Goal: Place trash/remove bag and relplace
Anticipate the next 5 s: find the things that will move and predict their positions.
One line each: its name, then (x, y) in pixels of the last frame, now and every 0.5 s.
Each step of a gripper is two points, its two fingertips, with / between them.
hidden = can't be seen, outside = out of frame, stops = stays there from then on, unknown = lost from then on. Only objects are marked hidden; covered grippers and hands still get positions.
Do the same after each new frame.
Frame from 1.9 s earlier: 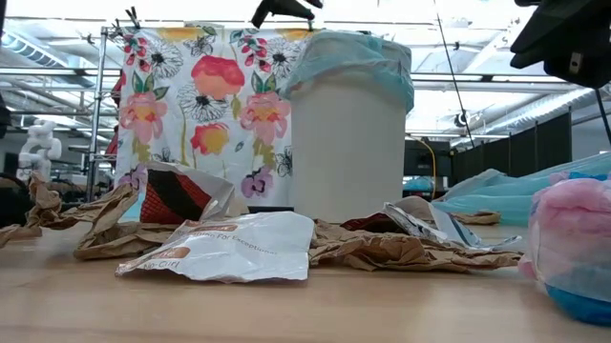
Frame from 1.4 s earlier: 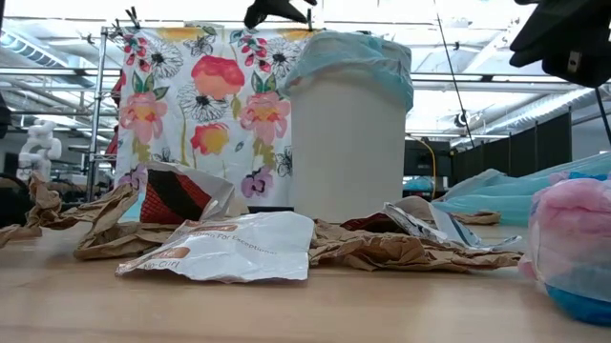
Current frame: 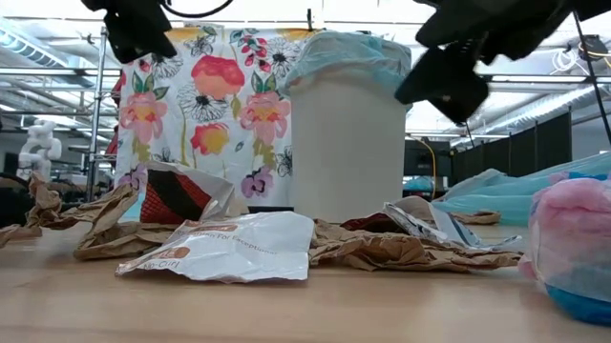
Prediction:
white trash bin with blue liner: (348, 126) (348, 126) (348, 126) (348, 126) (348, 126) (348, 126) (348, 126) (361, 120) (376, 115) (384, 115) (384, 115)
silver printed wrapper: (443, 230) (443, 230) (453, 232) (413, 104) (377, 3) (358, 4) hidden hidden hidden hidden hidden
red, black and white wrapper: (185, 195) (185, 195) (185, 195) (185, 195) (185, 195) (185, 195) (185, 195) (185, 195) (185, 195) (185, 195) (195, 186)
robot's left gripper: (171, 56)/(166, 33) (175, 59)/(174, 37) (210, 28)/outside (226, 45)/(227, 16) (230, 64)/(235, 37) (238, 51)/(246, 25) (221, 51)/(229, 23) (206, 59)/(211, 31) (184, 70)/(182, 43) (187, 75)/(177, 52) (171, 163)/(149, 151)
robot's right gripper: (414, 54)/(397, 104) (460, 196)/(406, 190) (434, 253)/(412, 244) (428, 142)/(428, 142) outside (357, 10)/(358, 10) (345, 36)/(354, 40) (375, 41)/(384, 48) (400, 6)/(409, 17) outside outside

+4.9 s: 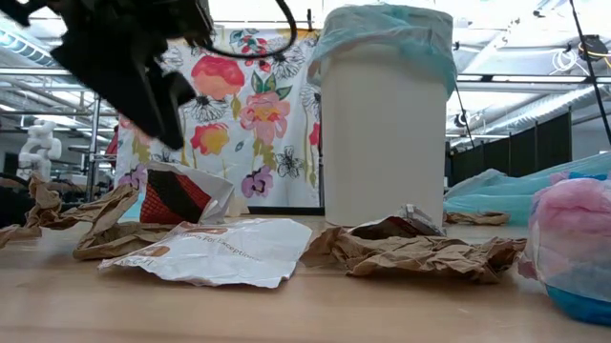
white trash bin with blue liner: (384, 115) (384, 115) (384, 115) (384, 115) (384, 115) (384, 115) (384, 115) (384, 115) (379, 115) (368, 115) (331, 116)
red, black and white wrapper: (185, 195) (233, 147) (280, 98) hidden hidden hidden hidden hidden hidden hidden hidden
robot's left gripper: (173, 149)/(153, 138) (180, 186)/(155, 177) (208, 169)/(208, 168) outside outside (366, 0)/outside (329, 12)/outside (277, 27)/(292, 13) (259, 61)/(274, 40) (214, 66)/(222, 45) (185, 77)/(189, 56)
robot's right gripper: outside outside outside outside outside outside (570, 85)/(566, 104) (534, 84)/(537, 101) (481, 78)/(496, 94) (417, 101)/(433, 117) (396, 126)/(412, 140)

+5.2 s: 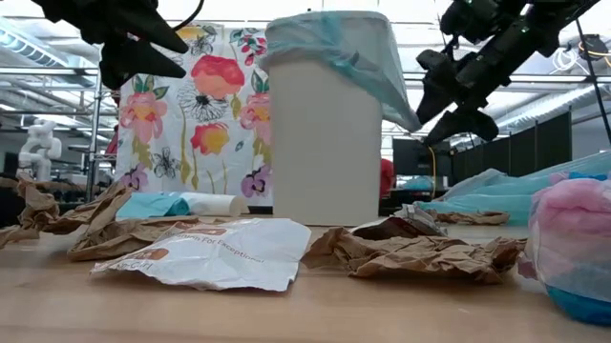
white trash bin with blue liner: (328, 116) (336, 116) (336, 116) (309, 119) stops
small brown paper scrap: (473, 218) (473, 218) (473, 218) (473, 218) (483, 187) (470, 115) (433, 9) hidden hidden hidden hidden
robot's left gripper: (183, 74)/(185, 51) (182, 74)/(184, 50) (181, 76)/(184, 52) (178, 76)/(180, 51) (178, 75)/(180, 50) (181, 80)/(183, 56) (190, 79)/(185, 66) (191, 80)/(186, 69) (190, 82)/(185, 71) (184, 81)/(174, 67) (139, 49)/(98, 15)
robot's right gripper: (408, 132)/(422, 146) (396, 98)/(406, 112) (458, 149)/(463, 153) (453, 202)/(461, 202) (467, 224)/(469, 223) (474, 117)/(474, 117) outside (318, 8)/(319, 9) (321, 18)/(332, 31) (397, 3)/(408, 15) outside

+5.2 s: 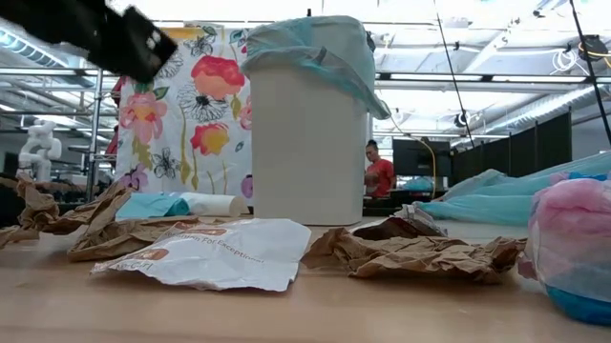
long crumpled brown paper: (104, 225) (100, 227) (166, 148) hidden hidden (289, 13) hidden hidden hidden hidden hidden
white pouch with orange print: (218, 255) (218, 255) (209, 264) (207, 266) (207, 266) (207, 266) (207, 266) (207, 266) (207, 266) (204, 265) (200, 265)
robot's left gripper: (139, 77)/(89, 51) (122, 216)/(69, 217) (136, 181)/(133, 180) outside outside (295, 27)/(299, 19) (291, 40)/(299, 26) outside (182, 85)/(176, 59) (165, 135)/(164, 113) (165, 135)/(165, 113)
robot's right gripper: outside outside outside outside/(608, 23) (588, 97)/(606, 135) (539, 115)/(561, 147) (527, 117)/(551, 148) (500, 104)/(519, 137) outside/(507, 5) outside/(591, 111) outside/(583, 280)

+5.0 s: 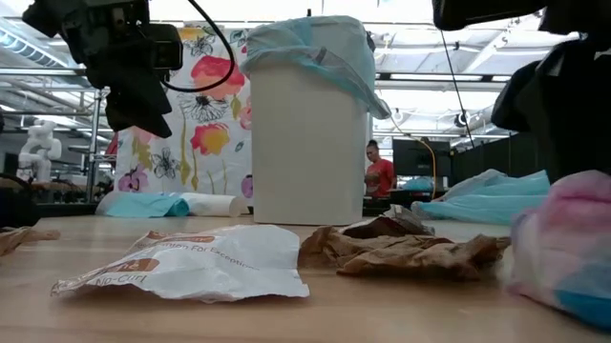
pink and blue plastic bundle: (568, 251) (590, 63) hidden hidden hidden hidden hidden hidden hidden hidden hidden
robot's left gripper: (165, 135)/(165, 113) (165, 136)/(165, 114) (171, 131)/(172, 107) (176, 132)/(177, 111) (177, 131)/(179, 109) (182, 128)/(184, 106) (181, 128)/(184, 107) (182, 128)/(184, 107) (181, 104)/(183, 81) (140, 80)/(143, 52) (76, 116)/(83, 87)
robot's right gripper: outside/(583, 280) outside outside outside (312, 21)/(323, 30) (325, 41)/(338, 52) (326, 37)/(328, 39) (332, 29)/(343, 33) (392, 6)/(406, 17) (453, 10)/(465, 26) (509, 74)/(519, 101)

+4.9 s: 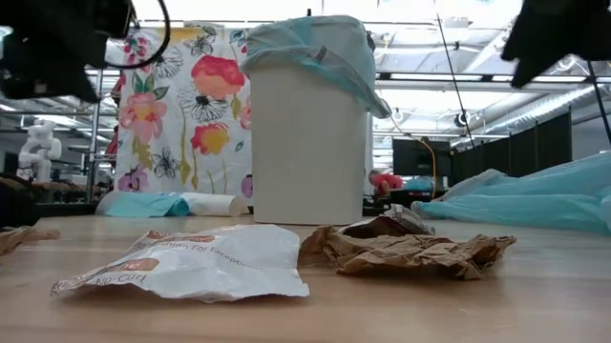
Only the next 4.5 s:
crumpled brown paper: (16, 239) (16, 239) (16, 239) hidden hidden (127, 24) hidden (266, 4) (298, 8) hidden
robot's left gripper: (92, 100)/(98, 70) (27, 148)/(34, 113) outside outside outside (73, 62)/(74, 62) outside (277, 8)/(278, 6) (305, 16)/(311, 3) (268, 9)/outside
robot's right gripper: (500, 63)/(510, 87) (546, 61)/(552, 101) (552, 52)/(556, 95) (553, 52)/(555, 95) (554, 53)/(554, 95) (547, 63)/(549, 100) (492, 81)/(507, 111) (441, 100)/(465, 124) (422, 95)/(447, 120) (419, 91)/(442, 116)

